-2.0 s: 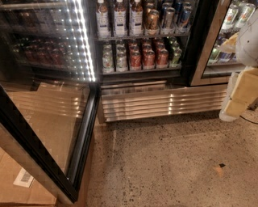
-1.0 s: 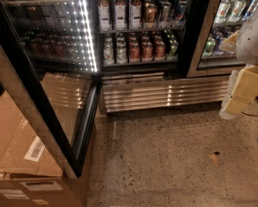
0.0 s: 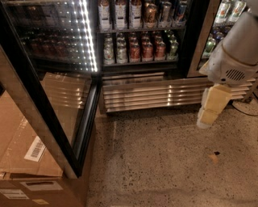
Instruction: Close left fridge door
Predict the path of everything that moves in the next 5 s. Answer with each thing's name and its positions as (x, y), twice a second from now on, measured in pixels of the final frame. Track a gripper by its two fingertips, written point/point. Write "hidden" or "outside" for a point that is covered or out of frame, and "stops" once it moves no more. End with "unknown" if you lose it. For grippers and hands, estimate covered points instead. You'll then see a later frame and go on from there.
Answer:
robot gripper: (200, 71)/(203, 126) (191, 85)/(195, 141) (189, 100)/(195, 163) (189, 101)/(195, 164) (185, 110)/(194, 180) (182, 118)/(194, 194) (182, 118)/(197, 194) (182, 117)/(199, 194) (183, 117)/(201, 194) (181, 130)/(191, 180) (182, 146)/(183, 159)

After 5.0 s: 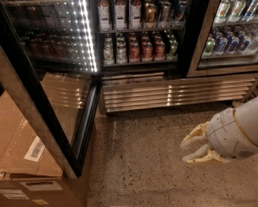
steel-framed glass fridge door: (50, 69) (52, 67) (55, 63) (113, 60) (174, 60) (204, 62) (214, 63) stops
robot gripper: (182, 146)/(183, 159) (183, 150)/(183, 154) (183, 150)/(183, 154) (182, 150)/(183, 154) (182, 150)/(183, 154) (182, 150)/(183, 154) (176, 151)/(178, 156) (169, 153)/(171, 157) (162, 154)/(163, 159) (163, 152)/(164, 157) (164, 149)/(165, 154)

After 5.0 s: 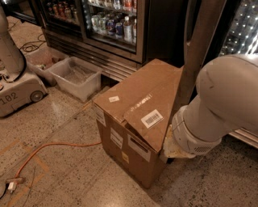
steel-framed glass fridge door: (214, 63) (214, 63) (214, 63) (214, 63) (214, 63) (214, 63) (214, 63) (218, 67) (217, 67) (215, 65) (215, 65)
robot gripper: (164, 149)/(165, 154) (164, 146)/(165, 151) (163, 140)/(165, 145) (163, 130)/(165, 134) (163, 122)/(166, 127) (163, 120)/(166, 125) (163, 125)/(166, 130) (163, 125)/(166, 129) (162, 125)/(166, 130) (162, 124)/(165, 129) (162, 120)/(165, 124)

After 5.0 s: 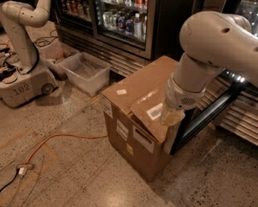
steel-framed glass fridge door: (215, 65) (215, 65) (215, 65) (215, 65) (215, 65) (215, 65) (215, 65) (216, 66) (220, 68) (220, 75) (209, 75)
robot gripper: (162, 120)/(165, 124) (160, 111)/(163, 115) (158, 114)/(161, 117) (156, 125)/(159, 128) (154, 128)/(157, 132) (143, 131)/(145, 135) (136, 133)/(138, 137) (137, 132)/(139, 136) stops

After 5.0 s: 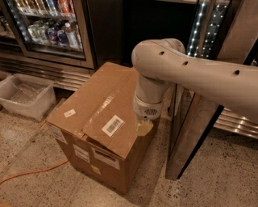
steel-framed glass fridge door: (209, 75) (190, 65) (139, 55) (33, 85) (60, 68) (79, 61) (85, 55) (143, 56) (192, 59) (215, 71) (221, 74)

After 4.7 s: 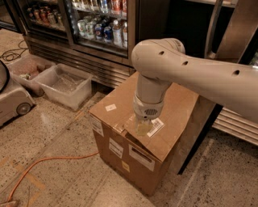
steel-framed glass fridge door: (221, 74) (221, 74) (221, 74) (219, 73) (214, 70) (194, 65) (171, 61) (161, 61) (148, 60) (135, 60) (127, 61)
robot gripper: (137, 131)/(140, 135) (139, 131)/(141, 135) (140, 123)/(143, 127) (141, 112)/(143, 116) (139, 106)/(142, 109) (138, 101)/(141, 105) stops

